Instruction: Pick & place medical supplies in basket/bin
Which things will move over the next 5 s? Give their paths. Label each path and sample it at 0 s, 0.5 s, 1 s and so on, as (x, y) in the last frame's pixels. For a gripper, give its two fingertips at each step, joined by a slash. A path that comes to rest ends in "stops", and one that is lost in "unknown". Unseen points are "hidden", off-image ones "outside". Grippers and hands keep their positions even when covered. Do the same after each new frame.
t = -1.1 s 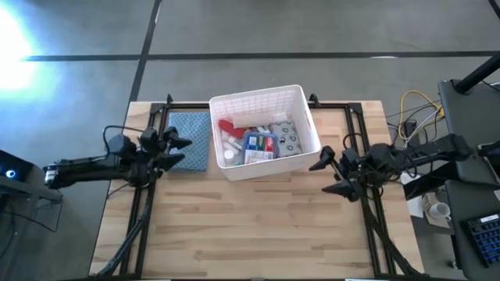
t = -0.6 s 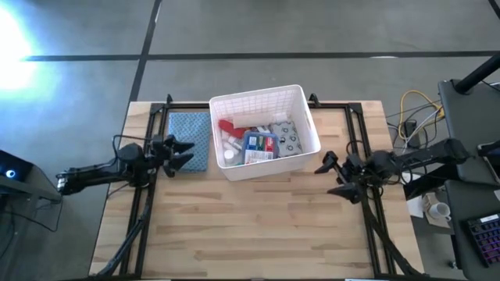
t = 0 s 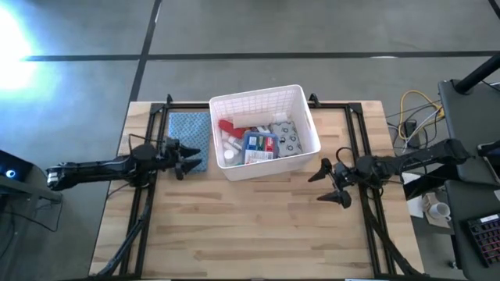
robot's right gripper: (316, 198)/(308, 182) (321, 178)/(314, 162) (324, 169)/(319, 153) (324, 170)/(318, 153) (321, 171)/(316, 155) (321, 171)/(316, 155) (318, 164)/(319, 145) stops

